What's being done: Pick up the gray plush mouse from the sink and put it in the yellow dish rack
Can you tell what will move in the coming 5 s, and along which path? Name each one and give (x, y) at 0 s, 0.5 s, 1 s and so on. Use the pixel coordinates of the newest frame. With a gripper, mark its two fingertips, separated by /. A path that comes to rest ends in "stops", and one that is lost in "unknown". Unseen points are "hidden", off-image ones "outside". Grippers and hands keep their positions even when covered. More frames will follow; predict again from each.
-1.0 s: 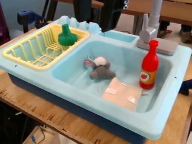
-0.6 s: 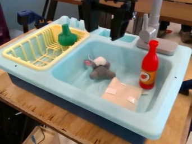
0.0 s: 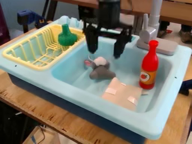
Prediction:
gray plush mouse: (100, 69) (100, 69) (101, 70) (108, 51) (85, 25) (55, 28) (25, 31) (36, 43) (37, 56) (41, 59) (42, 60)
black robot gripper: (93, 54)/(117, 58) (91, 62)/(113, 68) (91, 68)/(109, 74) (99, 47)/(115, 54) (76, 20)/(93, 28) (47, 24)/(63, 30) (17, 27)/(34, 32) (27, 41)/(43, 44) (28, 54)/(45, 57) (30, 60)/(49, 61) (29, 29)/(56, 32)

